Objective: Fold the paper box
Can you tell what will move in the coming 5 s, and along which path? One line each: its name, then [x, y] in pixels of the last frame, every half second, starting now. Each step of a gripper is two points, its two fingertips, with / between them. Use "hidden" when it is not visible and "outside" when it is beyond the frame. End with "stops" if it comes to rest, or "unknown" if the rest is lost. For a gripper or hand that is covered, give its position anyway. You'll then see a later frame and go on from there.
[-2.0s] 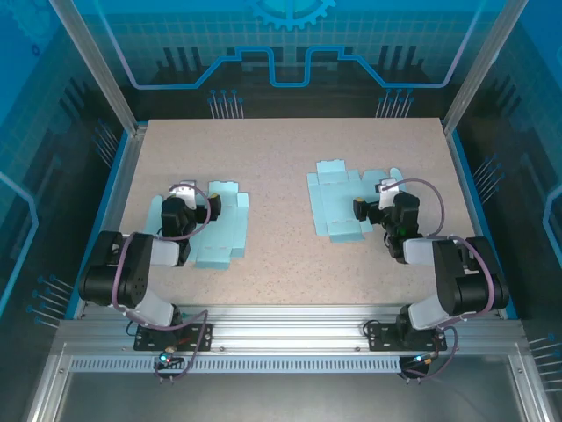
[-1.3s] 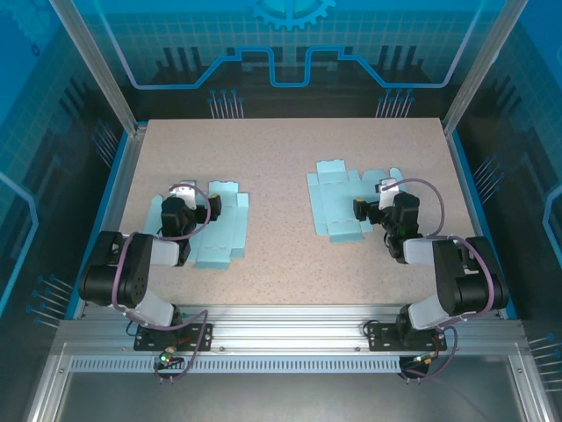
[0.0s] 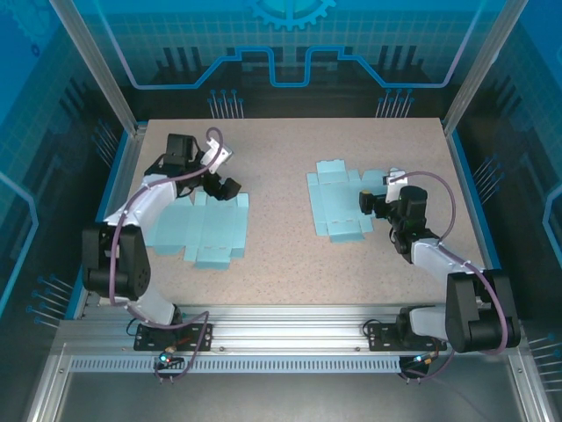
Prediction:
light blue paper box blank: [198, 224] [198, 224] [198, 225] [200, 227] [212, 223] [239, 211] [263, 200] [275, 189] [273, 191] [293, 179] [279, 183]
robot's left gripper: [219, 167]/[239, 185] [236, 178]/[246, 195] [239, 187]/[247, 201] [241, 196]/[245, 204] [245, 198]/[245, 198] [250, 150]/[251, 150] [258, 148]/[258, 148] [258, 140]/[258, 140] [254, 140]/[259, 143] [231, 127]/[251, 157] [249, 122]/[256, 159]
robot's right gripper: [366, 192]/[397, 188] [367, 192]/[397, 189] [367, 192]/[397, 189] [367, 192]/[397, 189] [367, 192]/[398, 190] [367, 190]/[396, 192] [325, 207]/[348, 201] [313, 200]/[330, 195] [313, 191]/[314, 191] [317, 194]/[318, 193] [311, 197]/[311, 196]

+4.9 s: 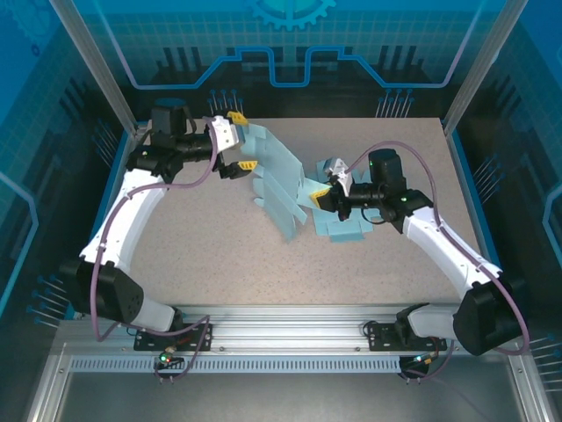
light blue paper box blank: [280, 180] [275, 193] [274, 199] [270, 207] [272, 210] [285, 203] [286, 207] [286, 212] [291, 213] [287, 223] [286, 227]
robot's left gripper: [247, 124]/[256, 161] [264, 126]/[265, 159] [263, 140]/[263, 153] [255, 154]/[255, 155] [251, 163]/[251, 164] [250, 179]/[250, 180] [253, 185]/[253, 186] [254, 183]/[254, 183] [254, 187]/[254, 188] [253, 194]/[253, 195] [254, 196]/[254, 196]
robot's right gripper: [311, 197]/[312, 196] [306, 200]/[306, 199] [304, 201]/[304, 200] [303, 200]/[304, 199] [306, 197]/[315, 190] [328, 178]/[343, 177] [312, 172]/[327, 174] [296, 168]/[310, 170] [288, 168]/[298, 171] [292, 185]/[301, 188] [315, 212]/[327, 214]

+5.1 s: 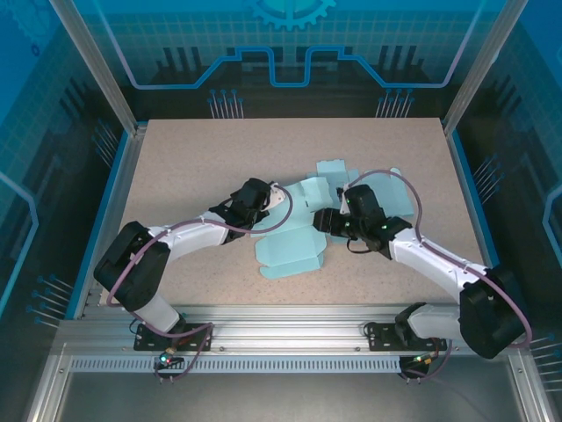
robot's left gripper: [254, 196]/[254, 196] [254, 195]/[254, 196] [254, 195]/[254, 196] [255, 195]/[255, 196] [256, 195]/[257, 195] [263, 193]/[263, 194] [265, 190]/[265, 190] [268, 190]/[268, 190] stops
robot's right gripper: [316, 219]/[329, 221] [313, 224]/[331, 225] [308, 212]/[320, 213] [301, 211]/[309, 212] [302, 212]/[314, 213] [335, 203]/[347, 206] [351, 204]/[360, 208] [335, 199]/[344, 201] [325, 213]/[334, 213] [316, 219]/[326, 217] [311, 225]/[322, 223]

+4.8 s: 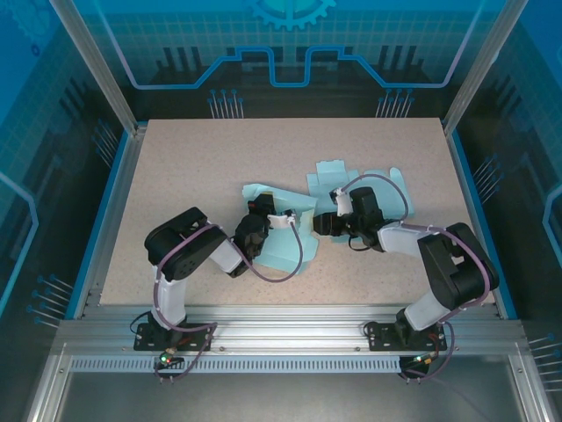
light blue paper box blank: [279, 226] [281, 225] [282, 223] [286, 227] [291, 230] [292, 234] [293, 238] [294, 240] [293, 236] [292, 232] [288, 224]
robot's left gripper: [270, 193]/[270, 194] [270, 193]/[270, 194] [271, 193]/[271, 194] [273, 193]/[273, 195] [256, 180]/[272, 198] [207, 170]/[245, 182] [206, 186]/[241, 192] [230, 203]/[259, 206] [232, 207]/[261, 210] [247, 199]/[274, 202] [228, 199]/[256, 197]
robot's right gripper: [313, 222]/[324, 220] [311, 223]/[323, 221] [307, 218]/[319, 215] [316, 210]/[318, 209] [310, 205]/[312, 204] [312, 205]/[314, 205] [317, 213]/[319, 212] [318, 215]/[321, 215] [316, 211]/[318, 211] [318, 208]/[320, 208] [315, 201]/[317, 201]

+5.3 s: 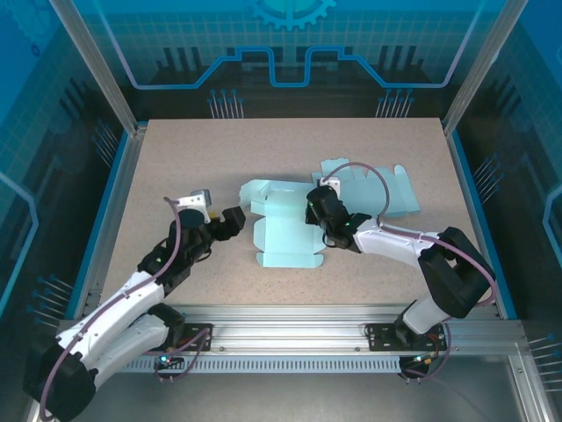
light blue paper box blank: [286, 221] [286, 221] [285, 222] [285, 226] [281, 223] [281, 224] [283, 227] [291, 232] [289, 231] [284, 228] [279, 225]
robot's left gripper: [216, 214]/[239, 209] [241, 223]/[260, 220] [256, 209]/[270, 208] [266, 208]/[277, 208] [240, 193]/[252, 198] [206, 189]/[222, 187] [239, 192]/[251, 194] [254, 204]/[264, 207] [253, 208]/[264, 214] [253, 212]/[264, 218] [253, 201]/[261, 205]

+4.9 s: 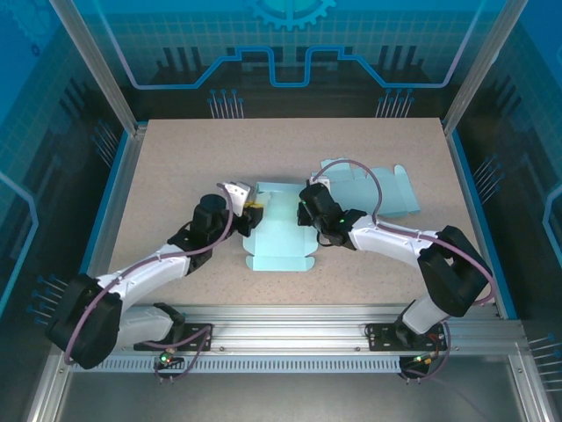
light blue paper box blank: [280, 226] [272, 221] [269, 216] [266, 221] [264, 225] [263, 228] [274, 229] [283, 234] [284, 233] [284, 230] [284, 226]
robot's left gripper: [253, 202]/[261, 206] [249, 193]/[252, 194] [245, 186]/[246, 186] [238, 187]/[245, 188] [241, 192]/[247, 193] [233, 193]/[249, 195] [237, 188]/[265, 196] [220, 191]/[249, 192] [221, 191]/[249, 192] [219, 192]/[247, 192] [218, 200]/[242, 198]
robot's right gripper: [305, 205]/[308, 205] [301, 205]/[303, 205] [296, 204]/[298, 204] [291, 205]/[293, 206] [294, 209]/[296, 210] [291, 209]/[293, 209] [302, 208]/[304, 208] [298, 221]/[300, 221] [300, 215]/[301, 214] [306, 219]/[313, 213] [291, 209]/[308, 194]

